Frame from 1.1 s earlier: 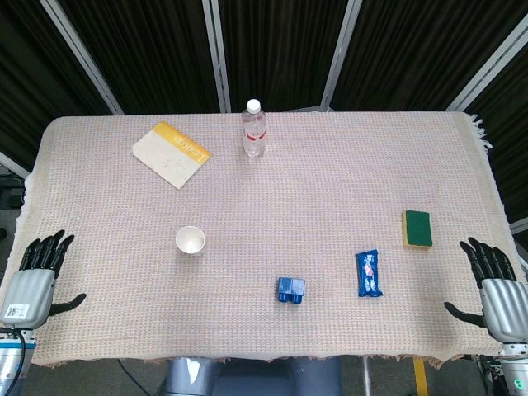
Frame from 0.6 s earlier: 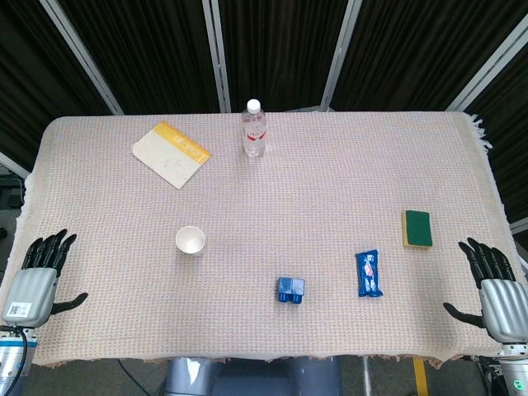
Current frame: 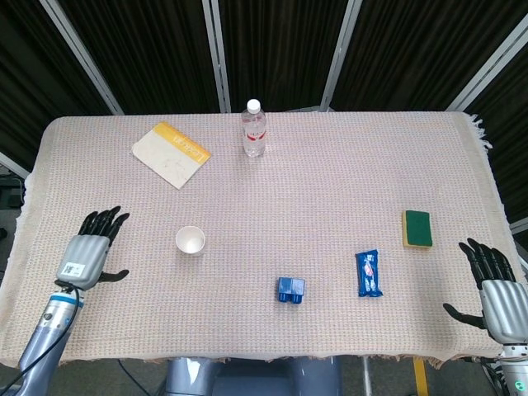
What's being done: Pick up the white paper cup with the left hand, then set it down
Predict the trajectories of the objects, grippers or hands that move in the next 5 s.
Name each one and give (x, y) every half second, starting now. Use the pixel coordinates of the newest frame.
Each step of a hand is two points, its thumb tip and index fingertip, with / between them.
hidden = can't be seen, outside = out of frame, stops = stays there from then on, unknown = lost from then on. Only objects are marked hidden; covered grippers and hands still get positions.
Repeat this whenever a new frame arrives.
white paper cup: (191, 242) (191, 242) (191, 242) (198, 242) (197, 249) (185, 247) (185, 248) (184, 248) (203, 240) (198, 250) (191, 250)
left robot hand: (128, 271)/(129, 214) (182, 265)/(188, 222) (190, 256)/(195, 224) (196, 247)/(199, 228) (194, 258)/(197, 233) (181, 262)/(185, 221) (184, 261)/(193, 230) (189, 261)/(196, 238) (209, 251)/(207, 230) (203, 260)/(201, 238) (186, 263)/(177, 222)

